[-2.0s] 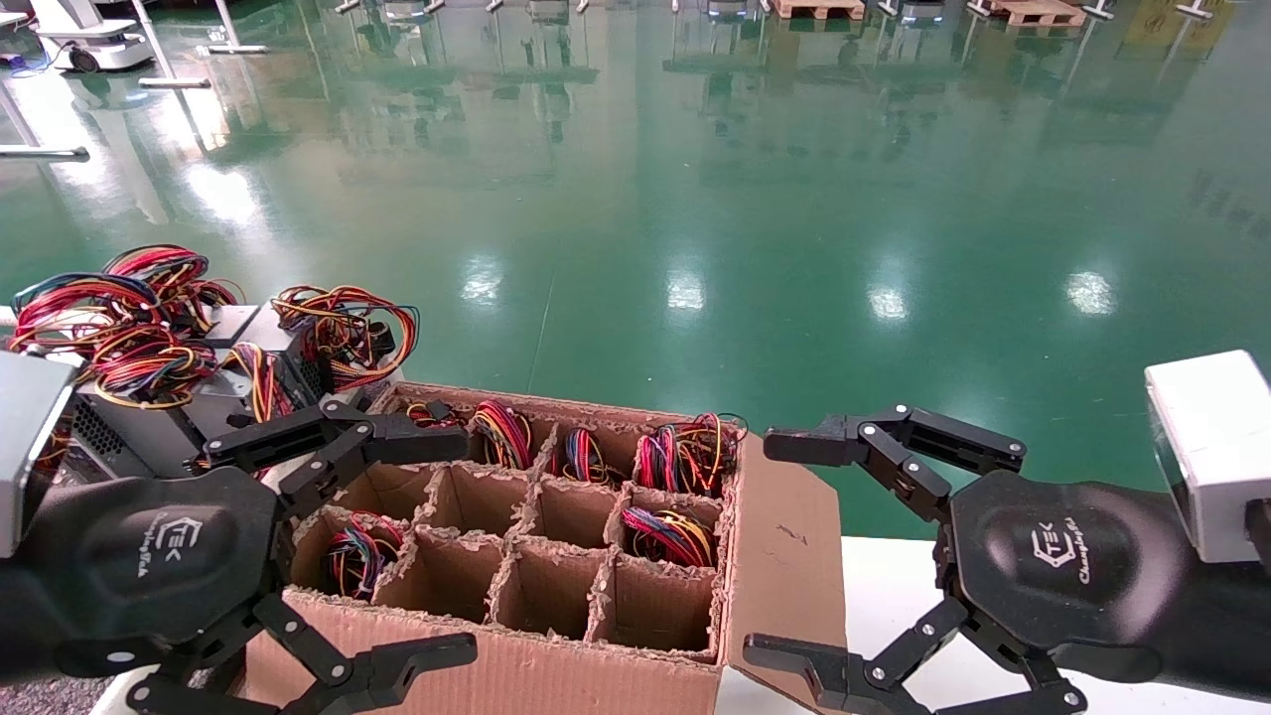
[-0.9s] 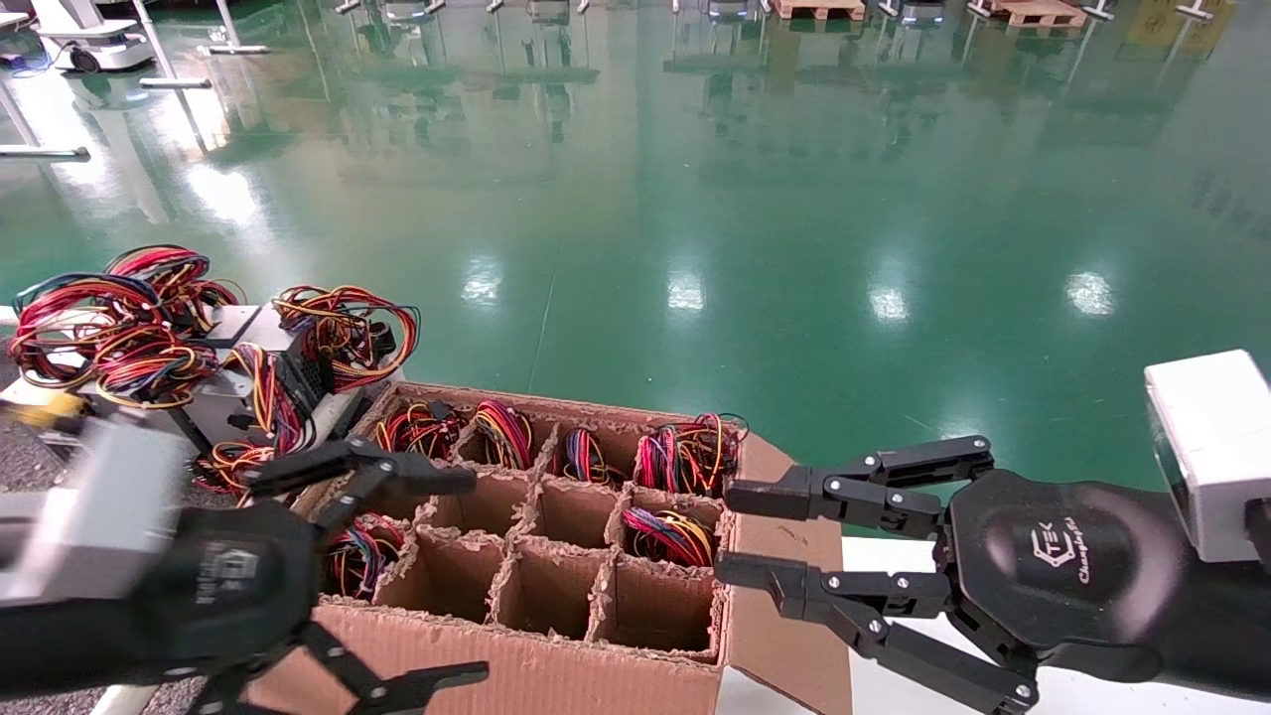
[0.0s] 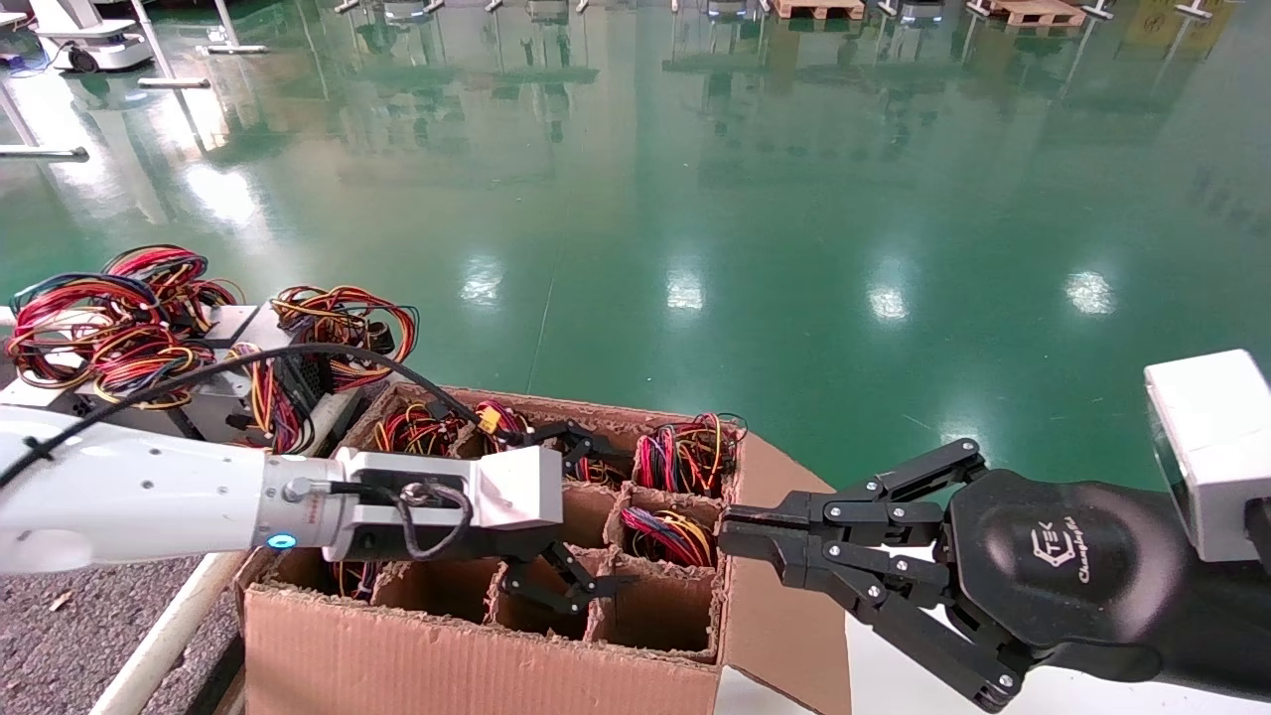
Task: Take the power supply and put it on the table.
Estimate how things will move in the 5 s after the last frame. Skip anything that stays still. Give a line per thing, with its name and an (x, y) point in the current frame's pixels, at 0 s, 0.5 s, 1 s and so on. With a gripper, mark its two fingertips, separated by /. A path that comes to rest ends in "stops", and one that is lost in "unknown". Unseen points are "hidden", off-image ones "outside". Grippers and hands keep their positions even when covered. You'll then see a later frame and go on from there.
grey power supply with coloured wires: (665, 562) (665, 562) (665, 562) (665, 562) (658, 532) (641, 458) (624, 383) (472, 200) (316, 129) (185, 99) hidden
left gripper: (630, 453)/(635, 580) (651, 445)/(663, 554) (673, 461)/(685, 524) (670, 488)/(675, 521) (651, 454)/(652, 468) (610, 327)/(610, 342) (570, 201)/(568, 217) (481, 36)/(477, 54) outside outside outside
right gripper: (723, 522)/(719, 540) (727, 491)/(717, 576) (749, 457)/(729, 624) (759, 449)/(739, 639) (765, 445)/(745, 648) stops

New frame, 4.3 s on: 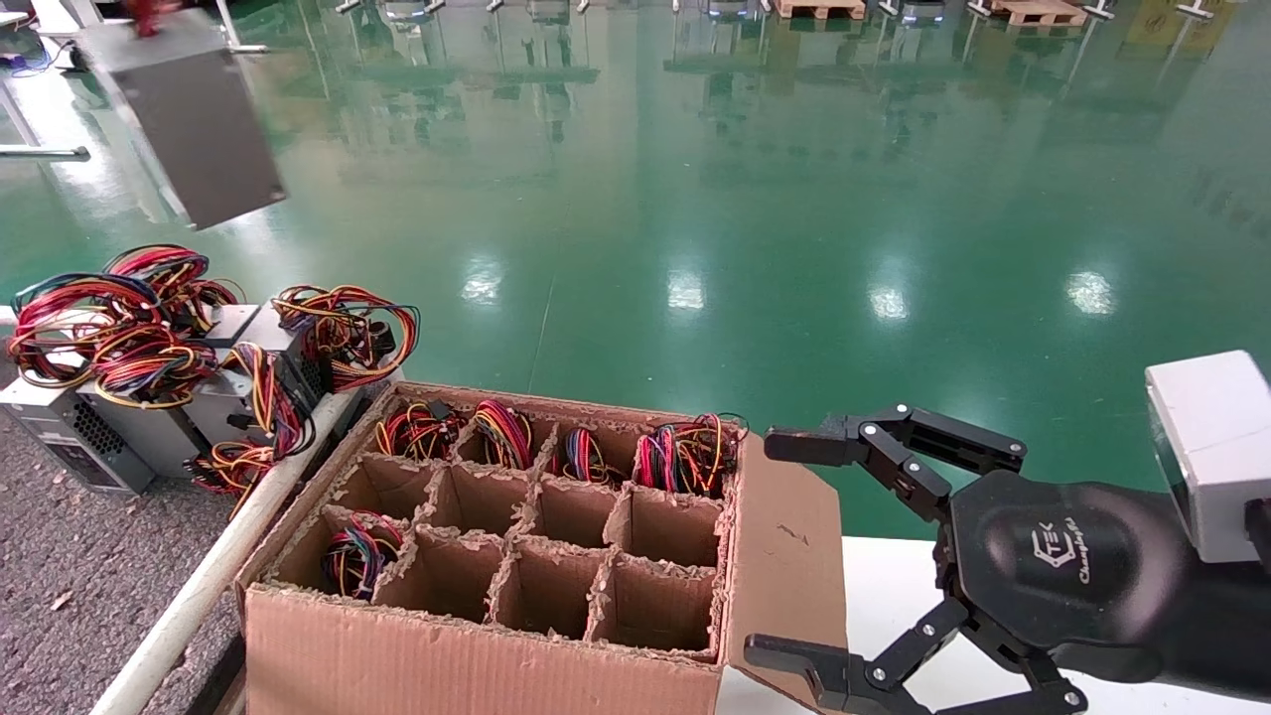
grey power supply with coloured wires: (185, 99) hidden hidden hidden (1, 353) (2, 353) (2, 353) (2, 353) (2, 358) (7, 388) (13, 409)

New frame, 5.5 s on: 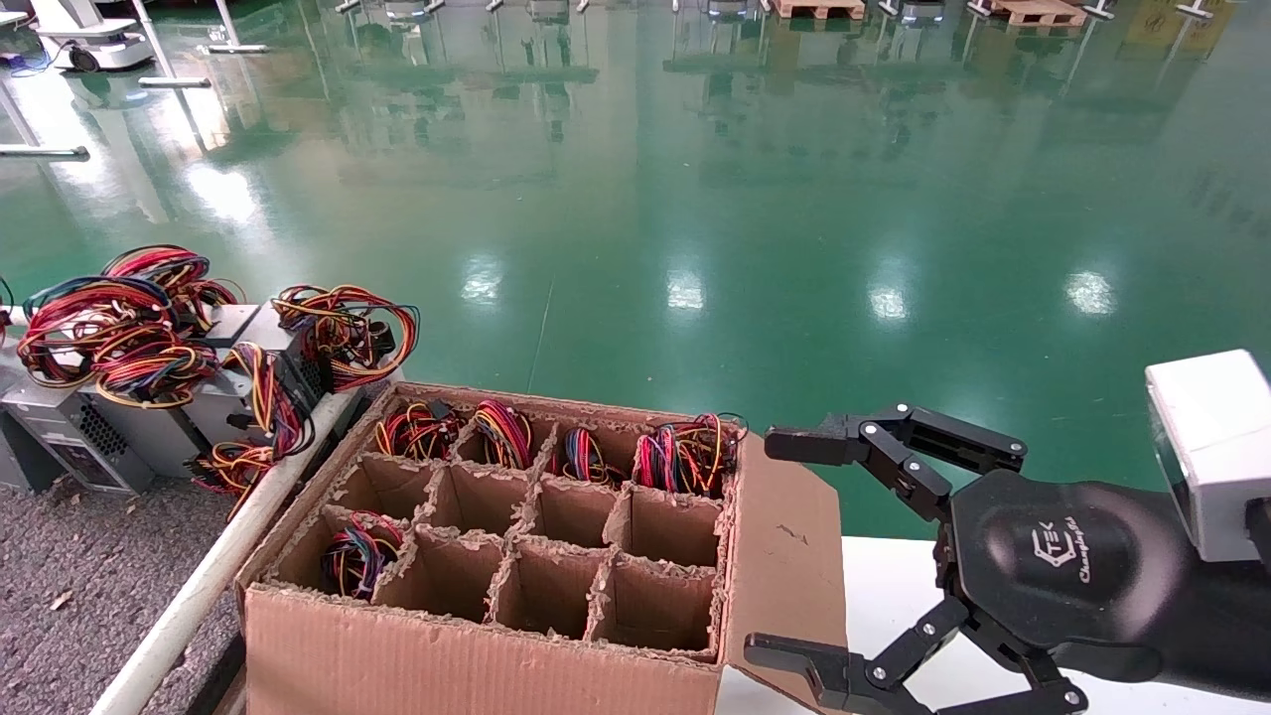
left gripper: outside outside outside outside outside outside outside outside (274, 32)/(242, 76) (335, 143)/(330, 230) (412, 282)/(439, 424)

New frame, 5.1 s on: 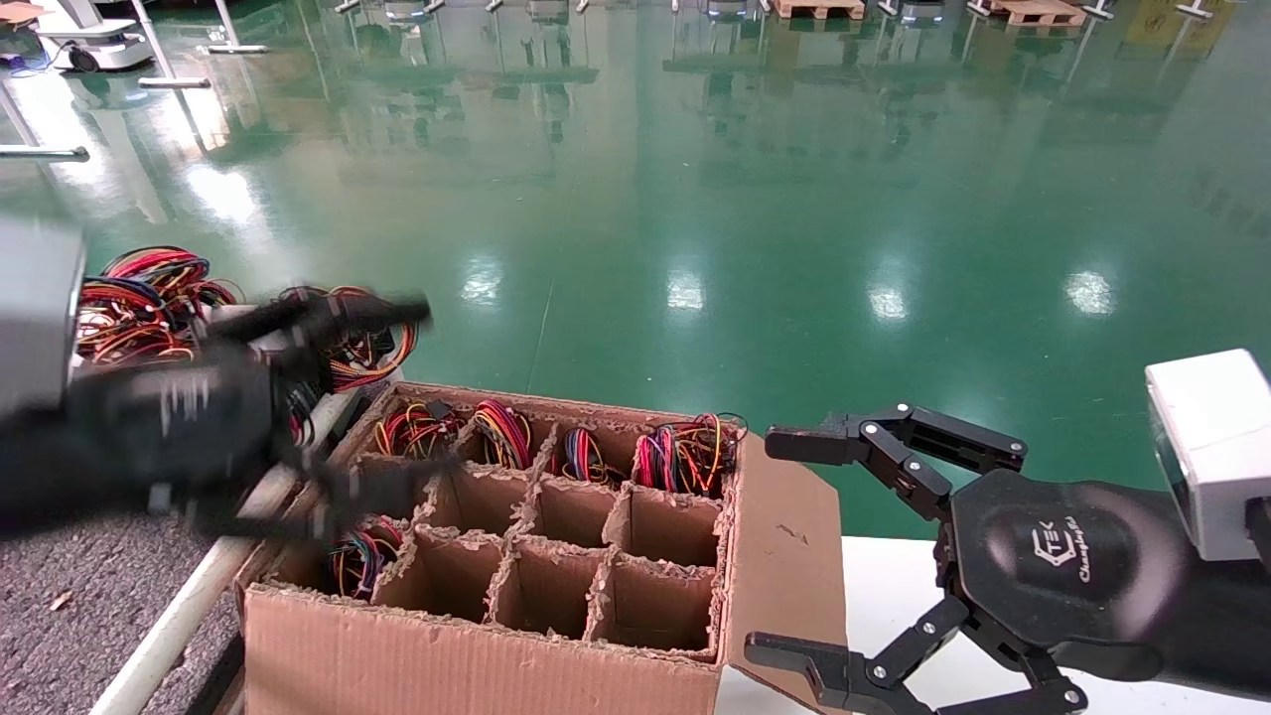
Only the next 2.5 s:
left gripper: (427, 310)/(461, 463) (460, 425)/(471, 626) (470, 460)/(476, 673) (469, 449)/(475, 657) stops

